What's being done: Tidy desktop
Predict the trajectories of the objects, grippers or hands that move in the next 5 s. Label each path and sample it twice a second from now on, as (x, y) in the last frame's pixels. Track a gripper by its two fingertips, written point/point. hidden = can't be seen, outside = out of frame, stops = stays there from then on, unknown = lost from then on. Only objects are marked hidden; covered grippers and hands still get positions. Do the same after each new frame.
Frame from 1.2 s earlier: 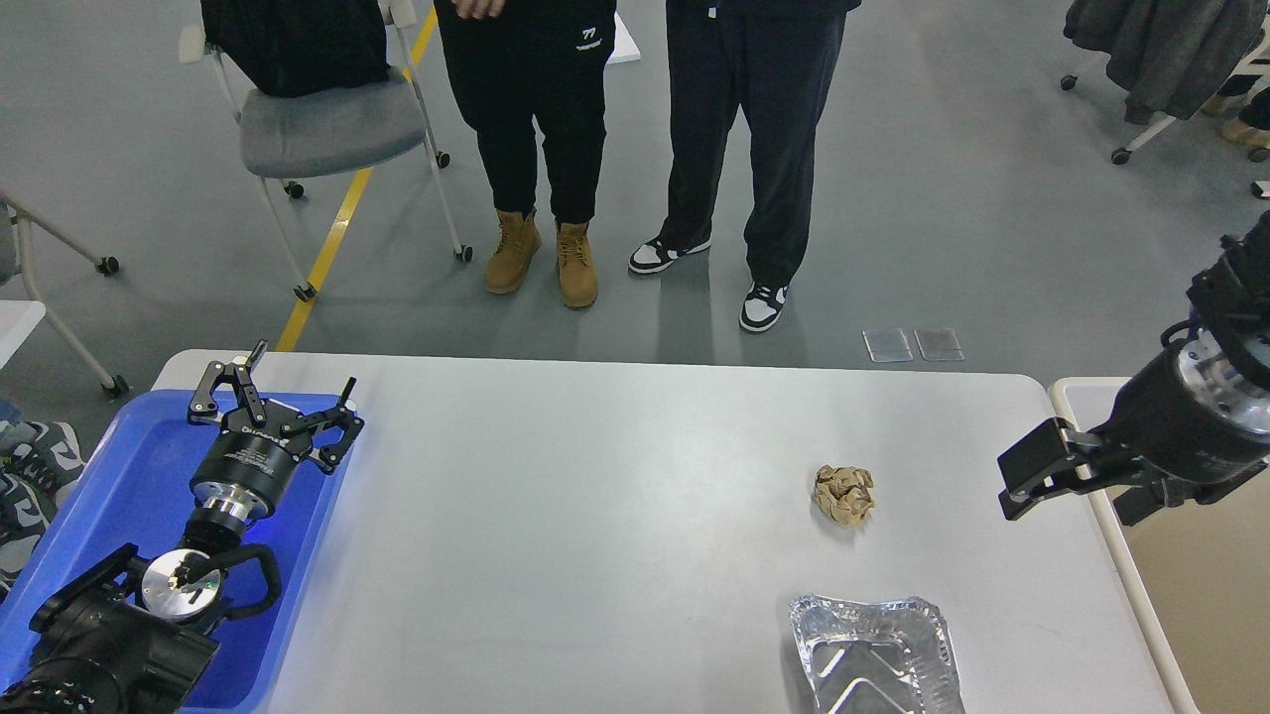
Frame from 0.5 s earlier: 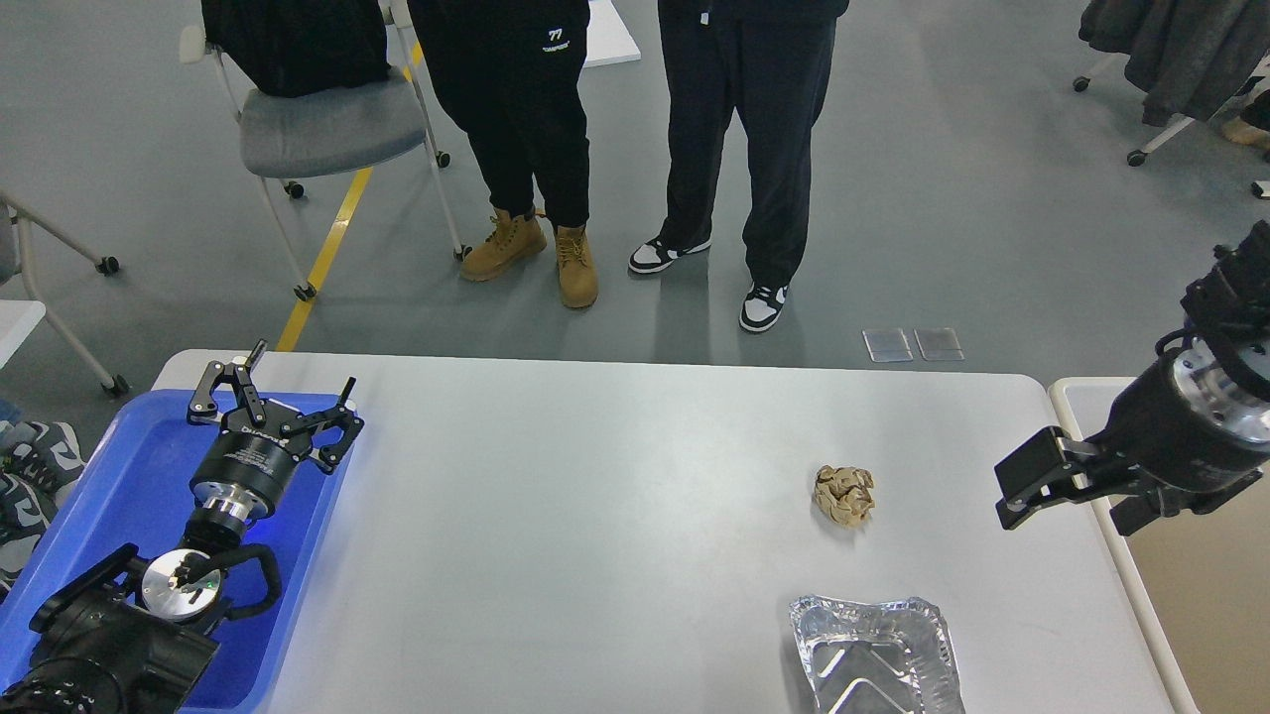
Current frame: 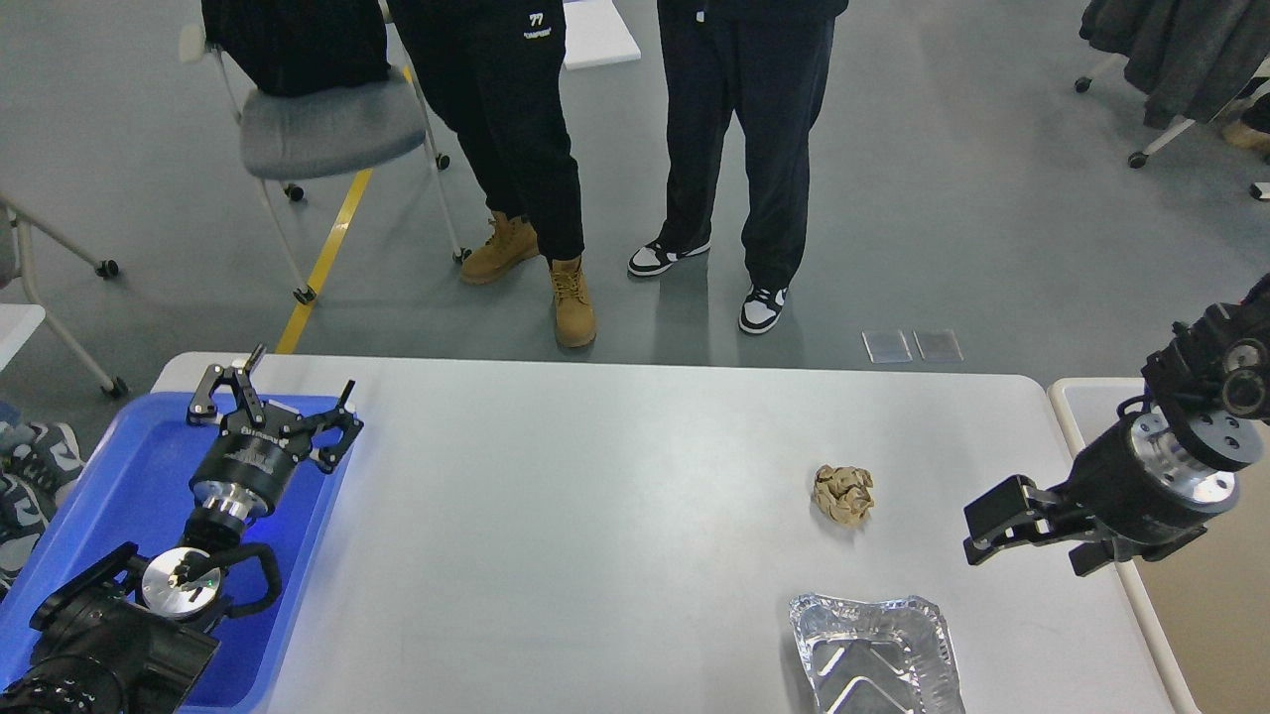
aluminum foil tray: (879, 678) (879, 678) (879, 678) (879, 678) (885, 681) (927, 677) (1023, 641) (1110, 566) (1194, 428) (1268, 362) (1262, 436)
robot's right gripper: (960, 548)/(1055, 560) (941, 637)/(1029, 650) (920, 679)/(1003, 692) (910, 701)/(985, 711) (927, 708)/(927, 708) outside (1018, 686)/(1018, 686) (1136, 585)/(1136, 585) outside outside outside

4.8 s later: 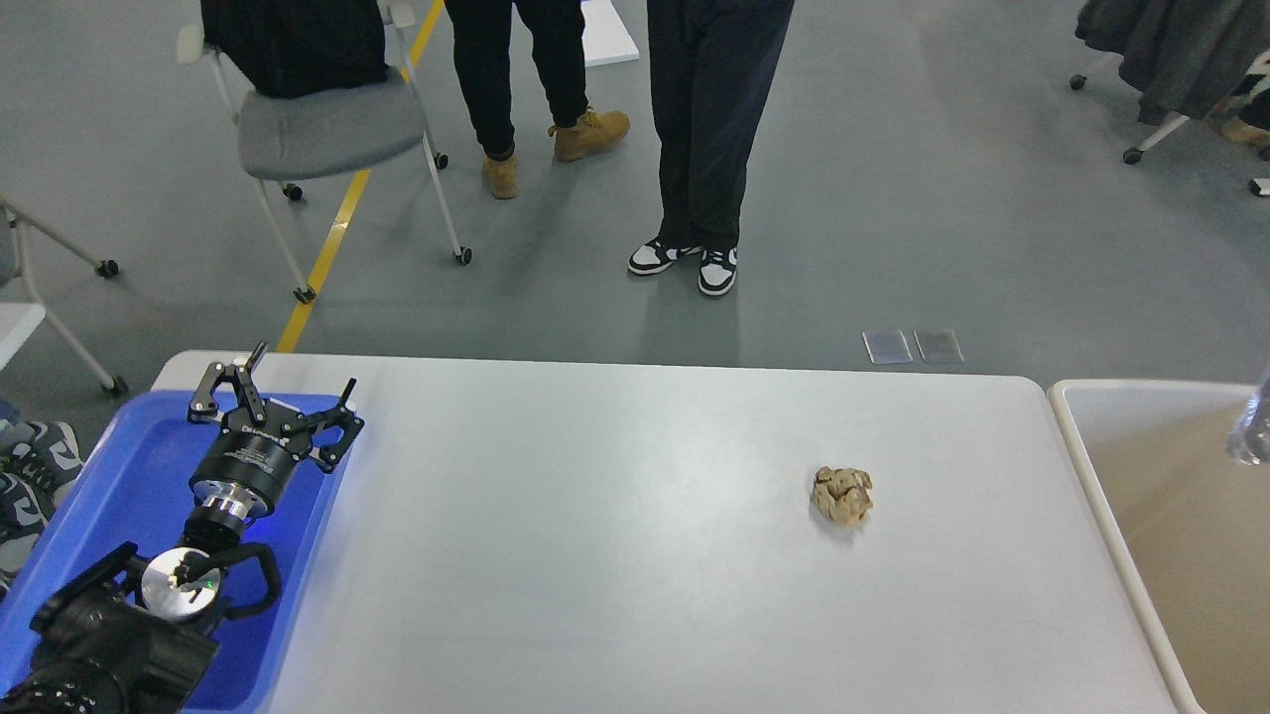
aluminum foil tray: (1268, 416) (1249, 482) (1234, 532) hidden hidden hidden hidden hidden hidden hidden hidden
robot's right gripper: outside outside outside outside (1202, 409)/(1251, 478) (1157, 407)/(1229, 463) (1174, 440)/(1265, 480) (1177, 457)/outside (1180, 443)/outside (1237, 427)/outside (1150, 304)/(1230, 364)

